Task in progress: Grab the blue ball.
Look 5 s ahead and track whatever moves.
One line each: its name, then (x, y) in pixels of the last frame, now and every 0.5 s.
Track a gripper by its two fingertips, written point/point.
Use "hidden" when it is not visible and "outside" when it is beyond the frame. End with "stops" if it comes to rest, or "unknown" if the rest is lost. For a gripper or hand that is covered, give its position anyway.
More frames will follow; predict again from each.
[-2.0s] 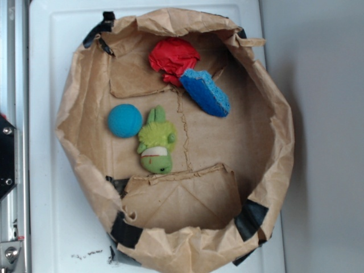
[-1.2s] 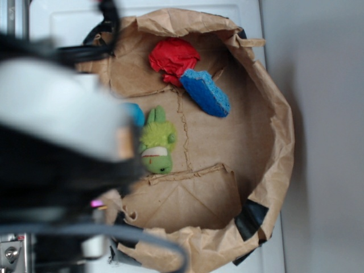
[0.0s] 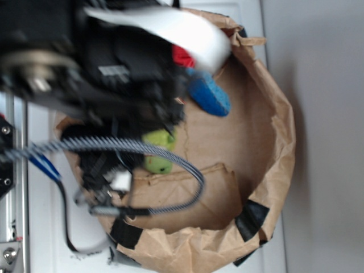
black robot gripper: (111, 128)/(171, 117) (107, 97)/(154, 91) (115, 100)/(158, 99) (106, 105)/(152, 108) (108, 100)/(154, 105) (111, 100)/(155, 105) (127, 101)/(171, 107) (153, 104)/(197, 110) (146, 107)/(189, 112) (144, 111)/(186, 115) (122, 111)/(164, 111)

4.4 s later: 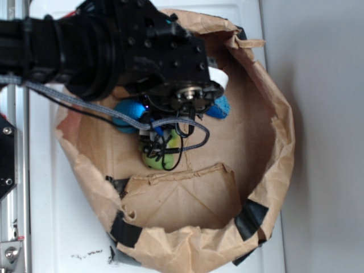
blue ball: (129, 116) (130, 114) (131, 112) (130, 111) (129, 111) (132, 118) hidden (135, 117) (132, 121) (129, 128) hidden
black robot gripper: (148, 111)/(191, 115) (127, 111)/(169, 112) (105, 112)/(147, 108) (95, 118)/(137, 115) (98, 122)/(139, 120) (109, 121)/(149, 120) (113, 116)/(156, 115) (120, 107)/(164, 107) (115, 115)/(156, 117) (111, 126)/(149, 129) (122, 131)/(156, 134)

